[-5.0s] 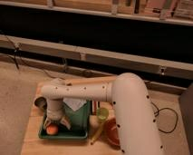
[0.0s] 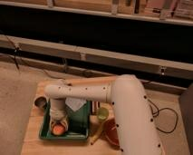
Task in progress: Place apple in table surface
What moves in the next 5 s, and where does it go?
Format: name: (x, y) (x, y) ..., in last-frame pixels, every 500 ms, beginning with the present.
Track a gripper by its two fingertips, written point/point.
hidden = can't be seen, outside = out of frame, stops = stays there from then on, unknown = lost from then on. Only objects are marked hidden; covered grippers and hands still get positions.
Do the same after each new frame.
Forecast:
red apple: (58, 129) (59, 129) (59, 128) (59, 127) (60, 126) (61, 126) (59, 123) (63, 122) (64, 122) (65, 123) (69, 123)
robot's right gripper: (62, 132)/(59, 132) (62, 132)/(60, 132) (61, 129)/(60, 129) (66, 129)/(56, 129) (73, 127)/(50, 127) (75, 125)/(48, 125) (71, 128)/(55, 127) (75, 127)/(54, 128) (77, 128)/(55, 129) (79, 130)/(57, 131) (85, 130)/(64, 130)

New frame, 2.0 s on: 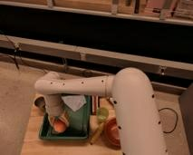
red apple: (60, 126) (61, 126) (59, 123) (63, 122) (64, 122) (65, 123) (69, 123) (70, 122) (73, 122) (76, 124) (78, 121)
robot's right gripper: (73, 127)/(50, 127) (75, 125)/(48, 125) (71, 128)/(55, 127) (75, 127)/(54, 128) (77, 128)/(55, 129) (79, 130)/(57, 131) (85, 130)/(64, 130) (85, 127)/(66, 129) (87, 124)/(68, 127) (89, 121)/(70, 125) (85, 122)/(77, 124)

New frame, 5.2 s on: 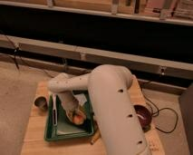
red apple: (78, 119) (77, 118) (80, 116) (94, 122) (107, 127) (118, 128) (127, 126) (136, 125) (141, 119) (143, 110) (135, 104)
robot's right gripper: (82, 122)/(78, 123) (80, 120)/(78, 120) (83, 118)/(82, 118) (93, 122)/(92, 122) (108, 130)/(107, 129) (118, 134)/(117, 133) (129, 133)/(128, 132) (140, 129)/(139, 128) (142, 123)/(141, 122) (144, 113)/(143, 112) (135, 108)/(134, 107)

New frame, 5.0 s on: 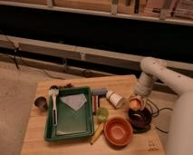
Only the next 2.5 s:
red apple: (135, 104) hidden hidden hidden (115, 107) (116, 108)
white bottle: (115, 99) (111, 99) (107, 99) (104, 99) stops
blue-grey block: (99, 92) (98, 91) (97, 90) stops
robot's right gripper: (135, 108)/(134, 107) (124, 101)/(123, 100) (120, 102)/(119, 101) (122, 109)/(114, 107) (125, 112)/(106, 108) (123, 112)/(108, 109)

